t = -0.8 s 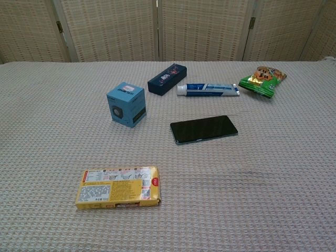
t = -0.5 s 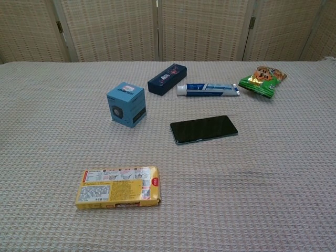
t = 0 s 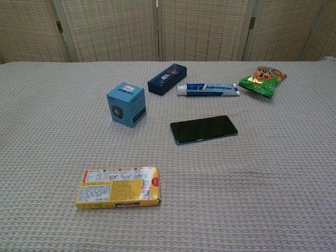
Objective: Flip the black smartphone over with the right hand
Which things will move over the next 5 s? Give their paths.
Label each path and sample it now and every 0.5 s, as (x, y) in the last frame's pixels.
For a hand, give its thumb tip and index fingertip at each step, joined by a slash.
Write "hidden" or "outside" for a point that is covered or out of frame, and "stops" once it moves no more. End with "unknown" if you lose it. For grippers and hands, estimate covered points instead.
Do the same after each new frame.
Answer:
black smartphone with teal back: (204, 130) (204, 130) (204, 130) (204, 130) (203, 129) (202, 128) (201, 126) (206, 125) (223, 138) (238, 151) (238, 151)
robot hand: outside outside (249, 128)/(233, 103) (227, 137)/(212, 114) (221, 140)/(207, 119) (217, 138)/(205, 120) (213, 131)/(205, 121) (218, 126)/(212, 120) (228, 116)/(223, 115) (264, 101)/(255, 93) (309, 93)/(293, 64)

